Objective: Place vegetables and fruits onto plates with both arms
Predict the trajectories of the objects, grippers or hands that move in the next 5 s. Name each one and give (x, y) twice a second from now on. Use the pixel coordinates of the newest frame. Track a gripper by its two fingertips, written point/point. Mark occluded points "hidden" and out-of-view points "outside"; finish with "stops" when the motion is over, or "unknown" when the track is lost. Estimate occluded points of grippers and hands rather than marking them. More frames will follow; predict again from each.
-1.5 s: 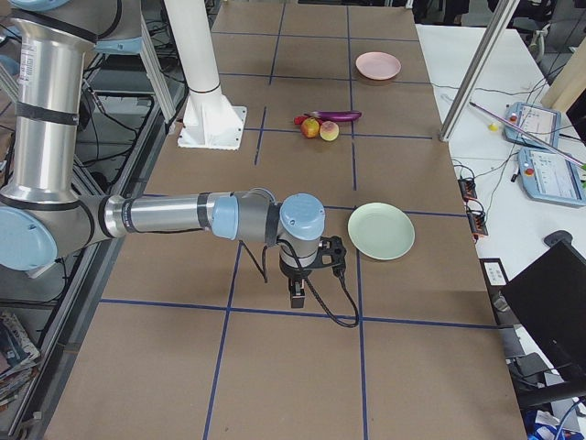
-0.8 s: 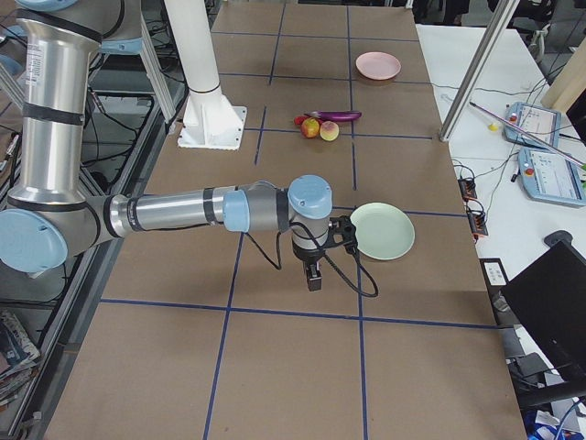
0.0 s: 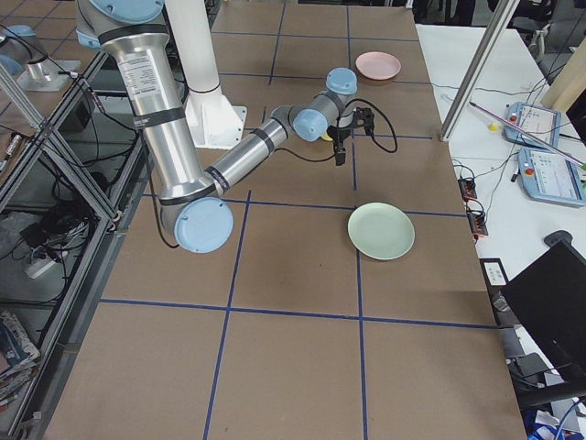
yellow-pink peach: (329, 131) (329, 131) (329, 131) (329, 131) (340, 133) (353, 136) (367, 152) (384, 187) (379, 216) (378, 228) (380, 229)
robot's right gripper: (336, 144)/(339, 165) (330, 115)/(330, 132) (333, 113)/(332, 128) (332, 120)/(332, 133) (330, 124)/(330, 137) (340, 120)/(340, 131) (372, 147)/(377, 160) (382, 201)/(391, 216) (376, 218)/(385, 233) (376, 195)/(387, 215) (360, 140)/(365, 158)

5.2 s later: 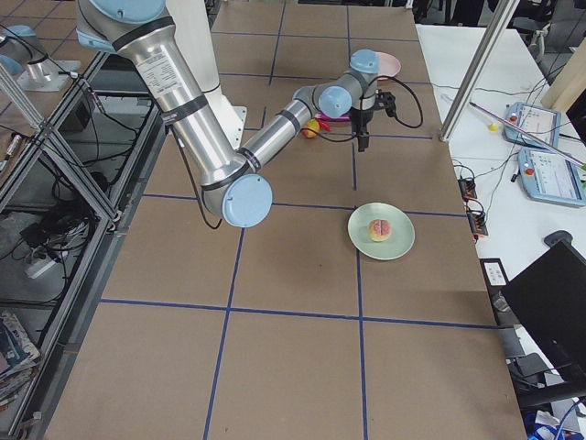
red-yellow pomegranate: (310, 127) (310, 127) (310, 127) (314, 127) (320, 125) (344, 153) (371, 189) (375, 198) (375, 203) (375, 208) (375, 209)
robot's right gripper: (349, 125)/(353, 143) (326, 109)/(326, 124) (317, 114)/(317, 127) (312, 120)/(313, 132) (319, 119)/(320, 130) (354, 132)/(357, 145) (374, 177)/(382, 191) (374, 198)/(382, 213) (377, 193)/(387, 212) (389, 192)/(398, 214) (356, 244)/(364, 271)

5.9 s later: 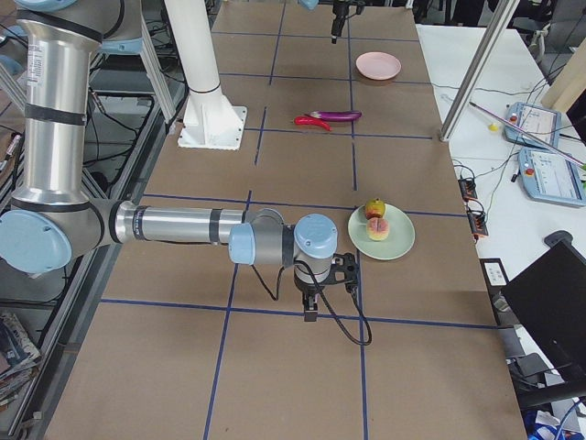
purple eggplant: (335, 115) (335, 115) (335, 115) (335, 115) (341, 108) (358, 86) (374, 65) (377, 62) stops
robot's left gripper: (336, 40)/(331, 47) (327, 82)/(326, 93) (329, 103)/(331, 115) (332, 110)/(333, 119) (334, 112)/(335, 117) (355, 88)/(357, 93) (375, 54)/(375, 59) (376, 49)/(376, 57) (375, 42)/(376, 51) (341, 76)/(342, 87) (312, 104)/(312, 116)

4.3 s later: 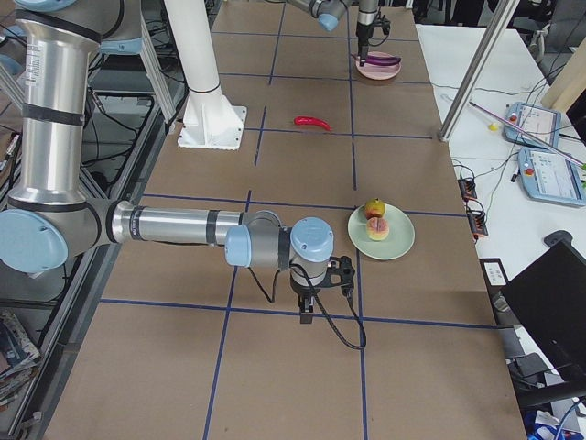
red chili pepper: (312, 122) (312, 122) (312, 122) (312, 121) (333, 101) (355, 80) (374, 62) (375, 66) (376, 70) stops
robot's left gripper: (355, 60)/(357, 70) (320, 97)/(321, 109) (306, 110)/(306, 121) (305, 117)/(305, 120) (307, 114)/(307, 117) (338, 86)/(339, 89) (367, 57)/(368, 60) (371, 53)/(372, 60) (373, 36)/(373, 46) (364, 13)/(362, 21) outside/(333, 4)

